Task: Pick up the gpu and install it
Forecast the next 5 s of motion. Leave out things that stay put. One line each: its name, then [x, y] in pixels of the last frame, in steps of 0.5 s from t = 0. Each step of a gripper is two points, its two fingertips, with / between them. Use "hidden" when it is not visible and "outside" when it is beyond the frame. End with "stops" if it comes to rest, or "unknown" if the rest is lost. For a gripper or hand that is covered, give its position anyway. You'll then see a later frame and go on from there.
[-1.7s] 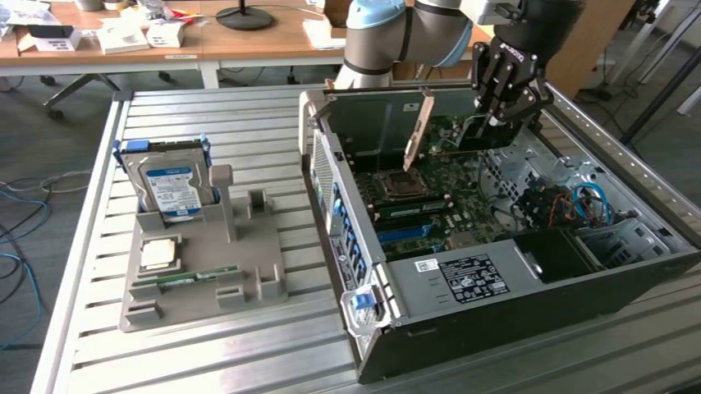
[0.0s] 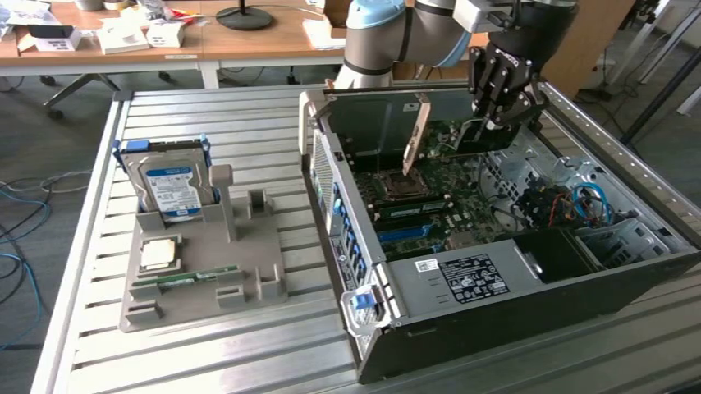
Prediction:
graphics card with metal bracket: [463, 138] [462, 142] [460, 145] [458, 149] [456, 153] [455, 157] [453, 160] [450, 164] [447, 169] [446, 171] [443, 173]
gripper: [475, 130]/[481, 138] [475, 130]/[481, 138] [473, 135]/[479, 142] [471, 140]/[477, 148] [469, 144]/[475, 152] [467, 149]/[473, 157] [466, 152]/[471, 160] [464, 156]/[470, 164] [462, 160]/[468, 168] [461, 163]/[466, 171] [460, 165]/[465, 173]

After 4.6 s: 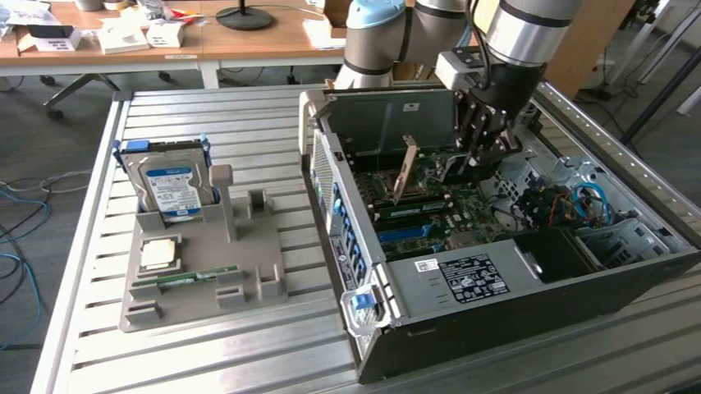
graphics card with metal bracket: [446, 172] [443, 173] [440, 175] [437, 176] [435, 178] [433, 180] [431, 182] [429, 184] [428, 186] [428, 189] [428, 192]
gripper: [460, 164]/[466, 172] [460, 165]/[465, 173] [457, 166]/[462, 174] [450, 167]/[455, 175] [445, 168]/[450, 176] [444, 169]/[449, 177] [443, 173]/[448, 181] [443, 174]/[448, 182] [445, 177]/[450, 185] [445, 179]/[450, 187] [445, 182]/[450, 191]

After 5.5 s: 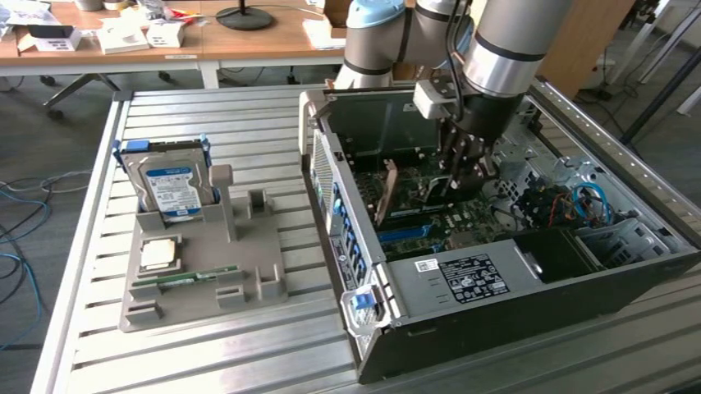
graphics card with metal bracket: [428, 195] [427, 196] [426, 198] [424, 199] [423, 200] [421, 201] [419, 202] [418, 203] [416, 204] stops
gripper: [444, 186]/[448, 194] [443, 188]/[448, 196] [442, 188]/[447, 196] [439, 190]/[444, 198] [438, 192]/[442, 201] [437, 193]/[441, 202] [434, 194]/[438, 202] [432, 194]/[436, 203] stops

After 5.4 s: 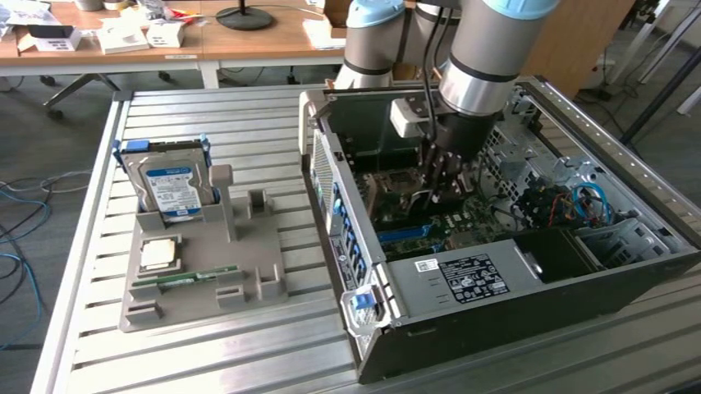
gripper: [426, 199]/[431, 207] [424, 201]/[428, 210] [422, 204]/[427, 212] [422, 204]/[426, 213] [420, 204]/[425, 213] [419, 205]/[423, 214] [418, 207]/[422, 215] stops

